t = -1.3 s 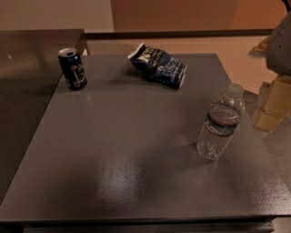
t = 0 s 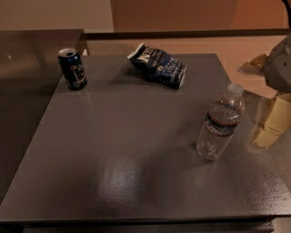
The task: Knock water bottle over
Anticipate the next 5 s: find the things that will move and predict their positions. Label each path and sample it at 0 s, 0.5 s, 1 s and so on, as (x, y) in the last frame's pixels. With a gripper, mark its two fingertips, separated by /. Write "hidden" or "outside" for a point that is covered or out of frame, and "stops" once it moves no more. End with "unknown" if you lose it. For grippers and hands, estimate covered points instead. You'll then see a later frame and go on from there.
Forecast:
clear plastic water bottle: (220, 125) (220, 125) (220, 125) (220, 125) (219, 127) (219, 117) (217, 107) (216, 107) (212, 107) (206, 107) (201, 105)
robot gripper: (239, 70)/(251, 149) (231, 78)/(245, 157) (224, 83)/(239, 159) (216, 96)/(222, 141) (214, 105)/(214, 131) (210, 99)/(210, 124) (207, 93)/(206, 117) (207, 93)/(206, 116) (203, 94)/(202, 116) (196, 93)/(196, 115) (193, 92)/(192, 113)

